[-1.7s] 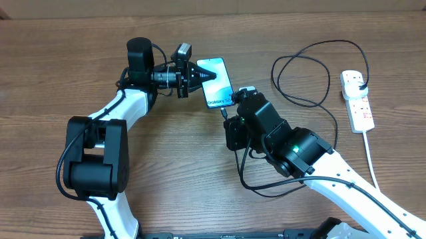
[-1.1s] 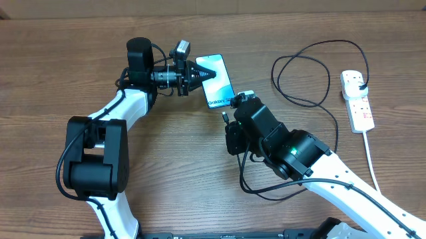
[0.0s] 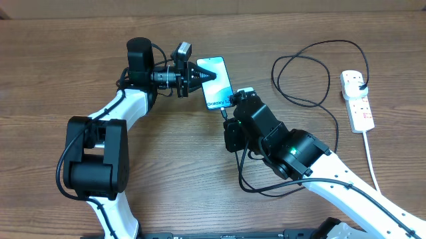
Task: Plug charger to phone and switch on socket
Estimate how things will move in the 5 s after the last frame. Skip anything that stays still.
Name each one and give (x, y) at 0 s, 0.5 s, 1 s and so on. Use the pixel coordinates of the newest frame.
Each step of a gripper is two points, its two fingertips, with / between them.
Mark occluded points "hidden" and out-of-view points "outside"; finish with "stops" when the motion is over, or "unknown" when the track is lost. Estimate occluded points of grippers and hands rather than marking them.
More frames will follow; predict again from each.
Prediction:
Galaxy smartphone: (216, 83) (215, 83) (215, 82) (218, 85) (219, 85) (219, 83) (219, 83) (217, 82) (220, 80) (251, 77) (247, 103)
black charger cable plug: (224, 113) (223, 113) (223, 112) (224, 116) (224, 119) (223, 118) (223, 117) (222, 116) (225, 115) (255, 115) (247, 138)
robot's left gripper: (215, 77)/(215, 77) (215, 77)/(215, 77) (215, 77)/(215, 77) (216, 78)/(216, 78) (219, 78)/(219, 78) (219, 77)/(219, 77) (219, 77)/(219, 76) (217, 76)/(217, 76) (216, 75)/(216, 75) (234, 71)/(234, 71) (257, 98)/(257, 98)
robot's right gripper: (228, 126)/(228, 126) (228, 125)/(228, 125) (225, 124)/(225, 124) (222, 120)/(227, 119) (230, 124)/(241, 121) (221, 134)/(232, 132) (220, 131)/(226, 129) (222, 127)/(222, 127) (218, 125)/(220, 124) (227, 114)/(259, 107) (310, 102)/(353, 105)

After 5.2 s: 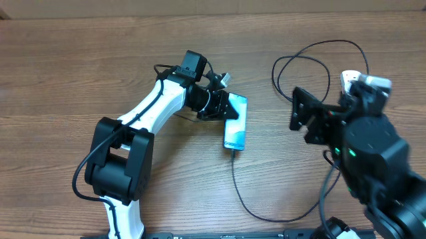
Galaxy smartphone: (236, 121) (231, 129) (230, 132) stops
black charger cable plug: (233, 153) (230, 159) (229, 162) stops
robot's left gripper: (237, 116)/(237, 116) (232, 122)/(232, 122) (227, 129)/(233, 127) (221, 131)/(232, 129) (218, 130)/(233, 127) (213, 126)/(237, 122) (173, 97)/(204, 95) (107, 107)/(154, 107) (104, 110)/(150, 109) (45, 158)/(99, 150) outside/(104, 230)
robot's right gripper: (297, 90)/(341, 95) (273, 88)/(316, 93) (272, 83)/(314, 88) (268, 84)/(310, 90) (260, 85)/(301, 90) (259, 82)/(300, 87) (356, 83)/(359, 85) (367, 99)/(367, 99) (357, 92)/(357, 92) (358, 86)/(358, 86) (358, 86)/(358, 86)

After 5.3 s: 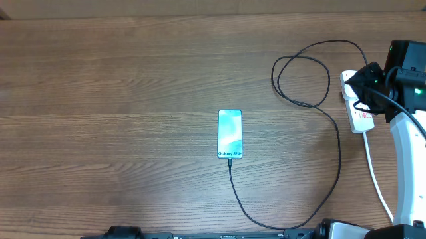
robot's left gripper: outside outside outside outside (35, 232)/(81, 220) (85, 169)/(110, 151) (99, 161)/(120, 143) (107, 157)/(123, 139) (106, 152)/(120, 135) (106, 154)/(120, 136) (105, 142)/(131, 132)
robot's right gripper: (358, 86)/(358, 86) (358, 87)/(358, 87) (357, 88)/(357, 88) (356, 92)/(356, 93) (355, 94)/(356, 95) (355, 94)/(356, 95) (355, 94)/(356, 95) (355, 94)/(357, 95) (355, 95)/(356, 97) (355, 98)/(355, 98) (357, 101)/(357, 101)

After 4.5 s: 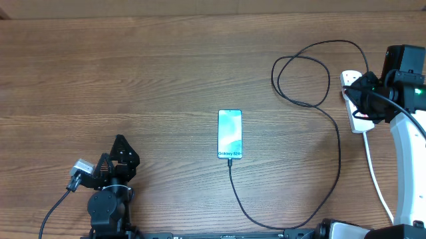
robot's left gripper: (106, 154)/(120, 136) (105, 142)/(131, 132) (117, 145)/(150, 143) stops
robot's right gripper: (355, 98)/(355, 98) (357, 101)/(357, 101) (386, 112)/(386, 112) (374, 111)/(374, 111) (366, 105)/(366, 105) (366, 100)/(366, 100) (365, 101)/(365, 101) (360, 104)/(360, 104) (393, 86)/(396, 89) (391, 88)/(423, 120) (356, 102)/(391, 126)

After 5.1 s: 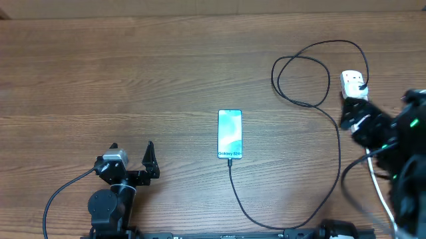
robot's right gripper: (345, 103)/(380, 123) (318, 118)/(349, 123) (315, 129)/(344, 135) (313, 130)/(345, 134) stops

